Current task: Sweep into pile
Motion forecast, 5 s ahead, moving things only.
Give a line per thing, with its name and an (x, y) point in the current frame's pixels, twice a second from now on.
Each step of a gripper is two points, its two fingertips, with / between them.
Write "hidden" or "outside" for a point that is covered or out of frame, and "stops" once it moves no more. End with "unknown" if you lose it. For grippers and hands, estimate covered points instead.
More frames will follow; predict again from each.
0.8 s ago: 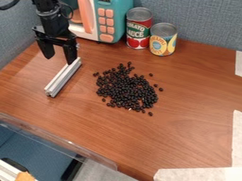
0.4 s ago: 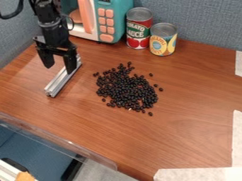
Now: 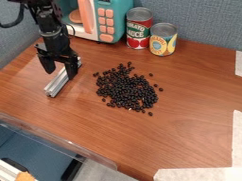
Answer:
silver aluminum bar: (64, 77) (64, 77) (65, 77) (66, 76) (64, 71) (67, 66) (89, 67) (111, 67) (129, 75) (133, 74) (115, 63)
black beans: (127, 89) (127, 89) (127, 89) (127, 89) (127, 89) (127, 89) (127, 89) (128, 90) (134, 94) (137, 96) (138, 96)
black robot gripper: (50, 73)/(71, 79) (53, 74)/(71, 79) (56, 74)/(70, 79) (58, 75)/(69, 79) (58, 70)/(67, 74) (62, 64)/(70, 69) (84, 66)/(92, 70) (106, 67)/(114, 72) (124, 73)/(132, 79) (128, 72)/(135, 78) (110, 61)/(118, 66)

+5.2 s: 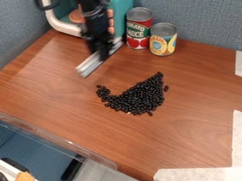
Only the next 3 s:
silver aluminum bar: (100, 57) (79, 76) (84, 88) (101, 92) (117, 94) (123, 94) (93, 87)
black beans: (138, 96) (138, 96) (138, 96) (141, 97) (146, 99) (150, 101) (150, 101)
black robot gripper: (95, 56)/(103, 60) (73, 75)/(82, 79) (78, 87)/(89, 90) (97, 92)/(109, 94) (112, 94)/(125, 95) (118, 94)/(131, 95) (87, 87)/(98, 90)

